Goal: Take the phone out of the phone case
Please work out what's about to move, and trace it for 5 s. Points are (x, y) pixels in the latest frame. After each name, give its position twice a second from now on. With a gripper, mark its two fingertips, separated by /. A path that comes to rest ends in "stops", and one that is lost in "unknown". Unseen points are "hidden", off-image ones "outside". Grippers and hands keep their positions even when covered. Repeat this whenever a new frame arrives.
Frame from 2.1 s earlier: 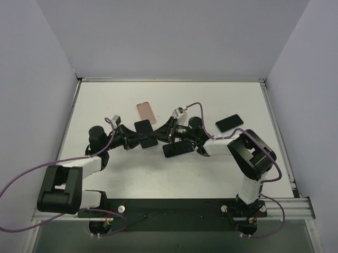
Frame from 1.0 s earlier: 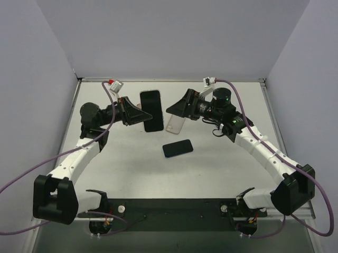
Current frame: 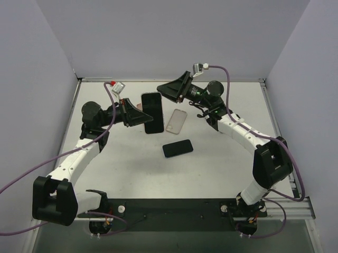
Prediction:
black phone: (153, 113) (153, 113) (153, 112) (150, 102) (150, 95) (149, 90) (149, 86) (148, 88) (150, 98) (149, 95) (147, 93)
clear phone case with white ring: (153, 113) (153, 113) (153, 112) (150, 102) (150, 95) (149, 90) (149, 86) (148, 88) (150, 98) (149, 95) (147, 93)
robot's left gripper: (153, 117)/(153, 117) (153, 117)/(153, 117) (153, 116)/(153, 117) (151, 106)/(152, 107) (150, 99)/(151, 99) (150, 94)/(150, 95) (149, 90)/(149, 91) (148, 92)/(148, 93) (148, 97)/(148, 98) (148, 94)/(147, 95) (145, 93)/(145, 93)
robot's right gripper: (158, 88)/(158, 90) (155, 90)/(155, 91) (153, 91)/(153, 91) (152, 79)/(151, 80) (152, 69)/(151, 71) (153, 64)/(152, 65) (154, 58)/(152, 60) (153, 60)/(151, 61) (166, 80)/(165, 81) (162, 78)/(162, 78) (154, 86)/(154, 87)

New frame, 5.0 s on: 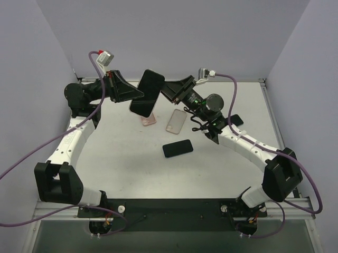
black phone: (147, 93) (144, 93) (143, 122) (151, 145) (153, 156) (157, 154) (159, 153) (159, 150) (159, 149) (141, 152) (122, 150)
clear phone case with white ring: (147, 93) (144, 93) (144, 122) (151, 145) (154, 155) (158, 154) (161, 153) (163, 150) (164, 149) (179, 143) (190, 136)
robot's left gripper: (145, 93)/(145, 93) (143, 92)/(142, 92) (147, 102)/(148, 101) (136, 115)/(145, 111) (142, 138)/(154, 134) (146, 144)/(158, 139) (153, 141)/(156, 140) (152, 140)/(154, 140) (152, 137)/(155, 136) (134, 141)/(136, 140) (117, 138)/(120, 137)
robot's right gripper: (154, 86)/(154, 87) (148, 85)/(148, 86) (152, 106)/(153, 107) (158, 140)/(159, 140) (155, 147)/(156, 147) (158, 146)/(159, 146) (159, 145)/(161, 145) (159, 144)/(161, 144) (161, 140)/(163, 140) (181, 134)/(182, 134) (194, 129)/(195, 130)

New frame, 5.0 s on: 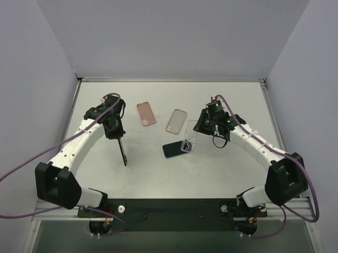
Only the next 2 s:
black phone: (122, 150) (115, 141) (124, 148) stops
clear phone case with white ring: (190, 136) (207, 154) (211, 161) stops
robot's left gripper: (117, 138)/(119, 137) (112, 128)/(115, 127) (117, 127)/(130, 126) (121, 115)/(135, 113) (112, 129)/(125, 126)
robot's right gripper: (194, 129)/(195, 129) (213, 149)/(216, 151) (223, 133)/(240, 143) (234, 129)/(252, 140) (236, 133)/(254, 144)

